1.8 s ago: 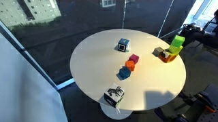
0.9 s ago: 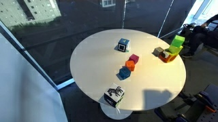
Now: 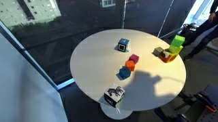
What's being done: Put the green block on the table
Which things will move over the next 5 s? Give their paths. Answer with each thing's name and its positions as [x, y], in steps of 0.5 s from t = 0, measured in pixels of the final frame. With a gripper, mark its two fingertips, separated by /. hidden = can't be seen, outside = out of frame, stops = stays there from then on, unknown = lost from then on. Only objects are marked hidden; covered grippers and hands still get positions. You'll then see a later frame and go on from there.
gripper: outside [217, 2]/[205, 4] [217, 6]/[208, 8] [208, 8]/[200, 11] [205, 10]/[197, 12] [204, 12]/[196, 15] [198, 19]/[190, 22] [192, 26]/[184, 30] [189, 32]/[182, 36] [189, 34]/[183, 38] [187, 37]/[182, 41]

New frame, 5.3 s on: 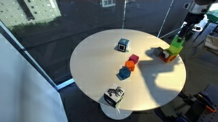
green block: [178, 41] [177, 40] [179, 37] [172, 42] [164, 49] [157, 51] [149, 51] [144, 50] [142, 52] [141, 54] [142, 55]
gripper: [184, 38]/[179, 42] [182, 39]/[179, 41] [184, 35]/[181, 38] [177, 40]/[174, 44] [169, 46]/[165, 50] [161, 49]/[157, 53] [153, 49]/[149, 52] [148, 48]/[143, 51] [146, 49]/[141, 52] [146, 51]/[139, 54] [149, 48]/[140, 53]

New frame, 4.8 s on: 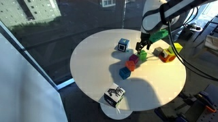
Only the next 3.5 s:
gripper: [148, 49]/[139, 54] [152, 46]/[144, 50] [163, 41]/[154, 45] [182, 37]/[172, 41] [204, 29]/[195, 33] outside/[211, 26] outside outside

